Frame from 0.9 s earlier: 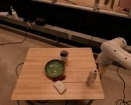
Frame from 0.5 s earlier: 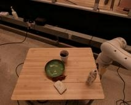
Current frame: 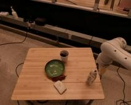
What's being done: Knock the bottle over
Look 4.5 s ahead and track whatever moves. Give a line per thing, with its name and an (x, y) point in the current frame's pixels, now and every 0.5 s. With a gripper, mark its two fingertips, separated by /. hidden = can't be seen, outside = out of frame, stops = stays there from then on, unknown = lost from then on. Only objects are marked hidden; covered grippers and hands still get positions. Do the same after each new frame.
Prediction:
white labeled bottle: (92, 77) (92, 77) (92, 77) (92, 77) (92, 77) (92, 77) (92, 77) (90, 77) (80, 75) (72, 78)
robot's right gripper: (101, 75)/(98, 63) (101, 75)/(98, 63) (101, 75)/(98, 63) (101, 75)/(98, 63) (102, 77)/(99, 65) (107, 79)/(106, 74) (104, 78)/(103, 77) (97, 77)/(96, 76) (91, 68)/(91, 67) (91, 70)/(91, 67)

